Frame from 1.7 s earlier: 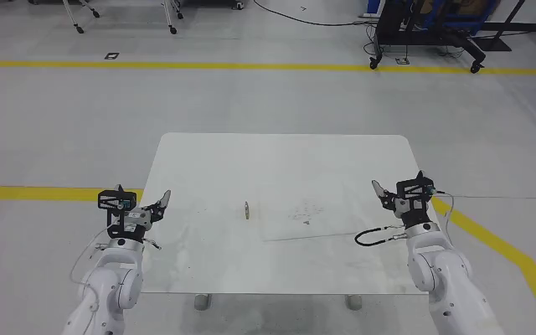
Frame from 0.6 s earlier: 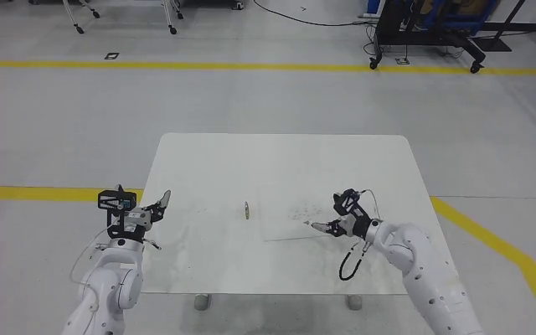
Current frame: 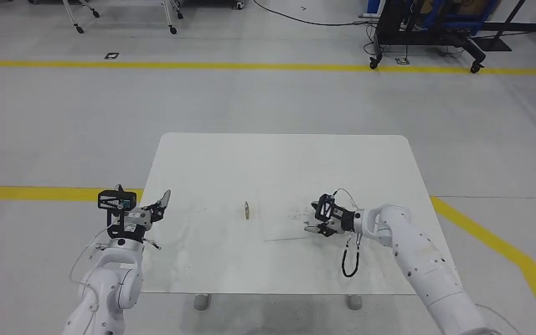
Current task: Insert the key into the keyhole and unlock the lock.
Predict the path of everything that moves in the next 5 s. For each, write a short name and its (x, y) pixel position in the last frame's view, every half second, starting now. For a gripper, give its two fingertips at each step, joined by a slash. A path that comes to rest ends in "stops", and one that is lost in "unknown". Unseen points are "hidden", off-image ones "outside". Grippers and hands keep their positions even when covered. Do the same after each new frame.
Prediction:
small silver key: (307, 223) (307, 220) (307, 219) (308, 221) (308, 221) (308, 221) (308, 221) (309, 213) (311, 210) (311, 203) (306, 188)
robot's left gripper: (121, 187)/(175, 193) (121, 187)/(175, 193) (121, 187)/(175, 193) (140, 184)/(192, 196) (253, 156)/(285, 196) (273, 174)/(294, 213) (272, 180)/(288, 219) (272, 181)/(287, 221) (267, 161)/(288, 200) (207, 137)/(246, 171) (208, 138)/(250, 171)
robot's right gripper: (305, 232)/(314, 204) (304, 219)/(305, 218) (306, 221)/(306, 220) (306, 221)/(306, 221) (306, 221)/(306, 221) (306, 221)/(306, 221) (306, 221)/(306, 221) (306, 216)/(306, 215) (312, 207)/(312, 207) (309, 201)/(309, 201) (307, 184)/(307, 183)

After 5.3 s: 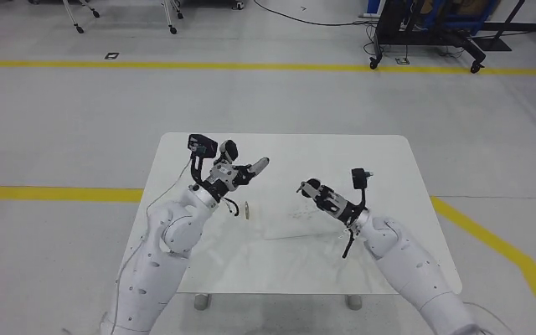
small silver key: (300, 188) (297, 175) (297, 173) (296, 173) (295, 173) (294, 172) (294, 167) (294, 187) (295, 200) stops
robot's left gripper: (235, 145)/(271, 164) (279, 171)/(293, 175) (293, 174)/(298, 176) (296, 176)/(297, 177) (294, 174)/(296, 175) (292, 172)/(292, 172) (289, 168)/(290, 168) (288, 186)/(288, 186) (292, 199)/(292, 200) (293, 201)/(293, 201) (288, 194)/(296, 200)
robot's right gripper: (303, 184)/(303, 183) (300, 172)/(300, 172) (301, 168)/(301, 168) (300, 168)/(300, 168) (297, 169)/(297, 169) (299, 169)/(298, 169) (312, 173)/(295, 173) (307, 193)/(306, 180) (294, 202)/(294, 196) (297, 201)/(297, 201) (300, 200)/(300, 200)

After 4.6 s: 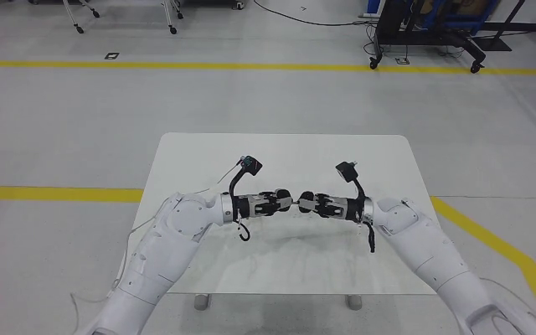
small silver key: (297, 203) (298, 201) (299, 199) (300, 198) (300, 198) (300, 198) (300, 198) (300, 198) (300, 198) (289, 182) (290, 163)
brass padlock: (247, 210) (247, 210) (247, 210) (247, 210) (247, 210) (248, 210) (250, 209) (260, 200) (258, 190) (276, 188) (281, 184)
robot's left gripper: (293, 201)/(293, 201) (285, 193)/(297, 202) (252, 178)/(280, 195) (220, 206)/(260, 222) (237, 202)/(256, 209) (241, 204)/(257, 209) (250, 207)/(250, 207) (259, 197)/(260, 197) (258, 184)/(258, 184) (274, 171)/(274, 171) (283, 175)/(283, 175)
robot's right gripper: (297, 201)/(297, 201) (302, 198)/(302, 198) (302, 198)/(302, 198) (302, 198)/(302, 198) (302, 198)/(302, 198) (302, 198)/(302, 198) (302, 198)/(302, 198) (302, 198)/(302, 198) (302, 198)/(302, 198) (291, 180)/(291, 180) (291, 165)/(291, 165)

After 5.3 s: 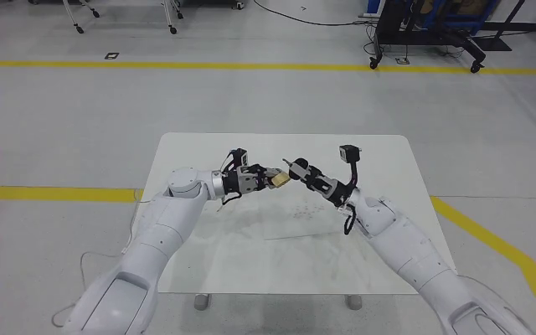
small silver key: (288, 162) (286, 162) (284, 163) (284, 163) (289, 159) (285, 165) (279, 174) (277, 174) stops
brass padlock: (279, 178) (274, 177) (267, 174) (265, 173) (264, 168) (267, 171) (266, 167) stops
robot's left gripper: (282, 173)/(282, 173) (281, 171)/(281, 171) (274, 167)/(274, 166) (271, 168)/(271, 168) (268, 163)/(268, 163) (272, 165)/(272, 165) (271, 160)/(271, 160) (272, 161)/(272, 160) (267, 156)/(267, 156) (268, 158)/(269, 157) (270, 159)/(270, 159)
robot's right gripper: (290, 164)/(290, 164) (288, 163)/(288, 163) (285, 165)/(285, 165) (284, 165)/(284, 165) (291, 159)/(291, 159) (286, 165)/(286, 165) (279, 174)/(279, 174) (278, 174)/(278, 174) (272, 181)/(272, 181) stops

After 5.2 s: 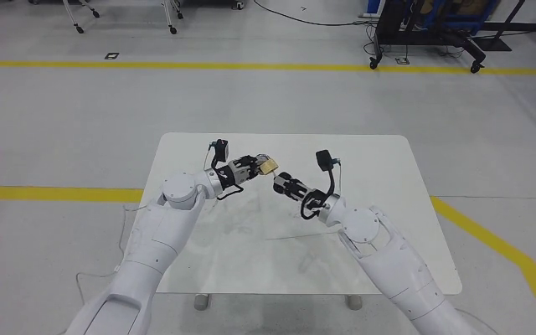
robot's right gripper: (274, 177)/(274, 177) (273, 178)/(273, 178) (275, 178)/(275, 178) (278, 175)/(278, 175) (274, 170)/(286, 181) (280, 165)/(288, 180) (267, 184)/(267, 185) (266, 178)/(266, 178) (271, 172)/(271, 172) (276, 176)/(273, 186) (274, 174)/(269, 184)

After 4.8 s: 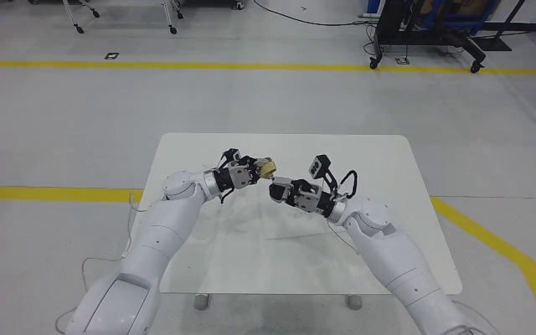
small silver key: (271, 176) (272, 178) (270, 174) (269, 171) (270, 172) (272, 174) (275, 173) (271, 175) (268, 187) (293, 199) (303, 211)
brass padlock: (266, 167) (269, 171) (268, 165) (266, 162) (266, 162) (270, 164) (271, 164) (269, 165) (271, 177) (286, 192) (298, 204)
robot's left gripper: (274, 162)/(274, 161) (277, 165)/(277, 165) (278, 162)/(278, 162) (273, 155)/(273, 154) (272, 154)/(272, 154) (278, 158)/(277, 157) (277, 155)/(277, 155) (274, 154)/(274, 154) (282, 166)/(282, 166) (284, 186)/(285, 185) (298, 196)/(298, 196)
robot's right gripper: (273, 177)/(270, 186) (272, 176)/(270, 180) (272, 176)/(271, 176) (271, 174)/(271, 175) (274, 172)/(266, 185) (270, 176)/(269, 176) (279, 170)/(278, 170) (280, 165)/(269, 181) (315, 150)/(315, 167) (330, 149)/(351, 158) (330, 149)/(351, 158)

